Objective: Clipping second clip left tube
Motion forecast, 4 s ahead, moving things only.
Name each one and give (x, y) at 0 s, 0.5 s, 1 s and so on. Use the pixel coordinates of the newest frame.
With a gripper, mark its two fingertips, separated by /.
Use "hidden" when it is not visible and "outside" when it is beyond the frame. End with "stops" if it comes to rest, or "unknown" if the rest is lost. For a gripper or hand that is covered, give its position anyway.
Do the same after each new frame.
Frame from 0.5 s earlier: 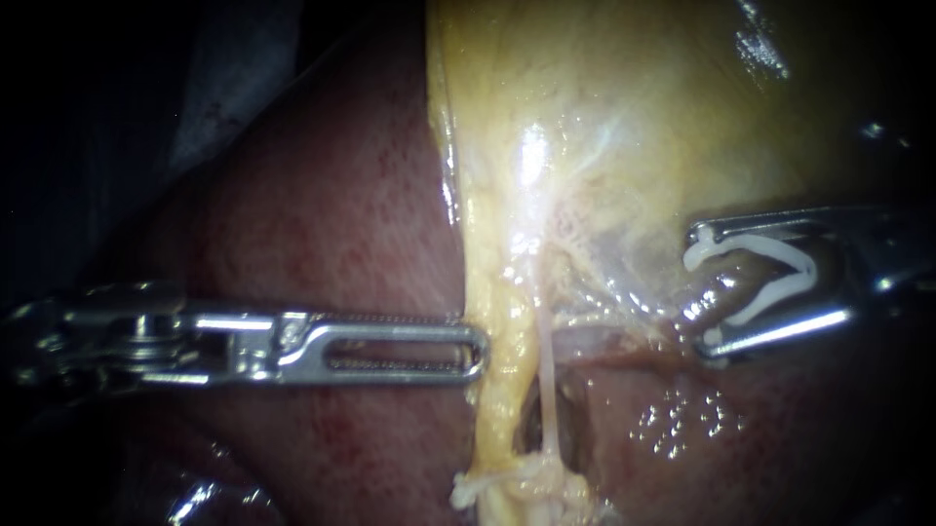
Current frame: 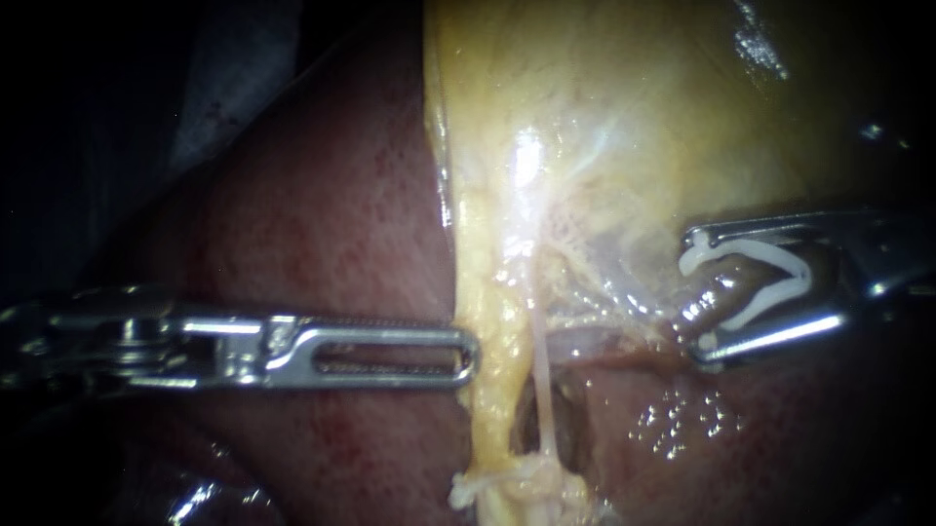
white surgical clip: (746, 291) (663, 346) (579, 402) (524, 438) (509, 445) (495, 451) (486, 458) (476, 465) (468, 470)
yellow duct: (496, 387) (480, 390) (464, 393) (454, 395) (451, 396) stops
left gripper: (477, 359)/(474, 351) (455, 363)/(452, 355) (434, 367)/(431, 359) (422, 370)/(419, 361) stops
right gripper: (684, 237)/(692, 357) (607, 296)/(611, 412) (530, 356)/(530, 467) (482, 395)/(475, 501) (476, 405)/(459, 504) (467, 416)/(444, 506) (445, 435)/(433, 501) (423, 455)/(422, 496) (405, 470)/(414, 492)

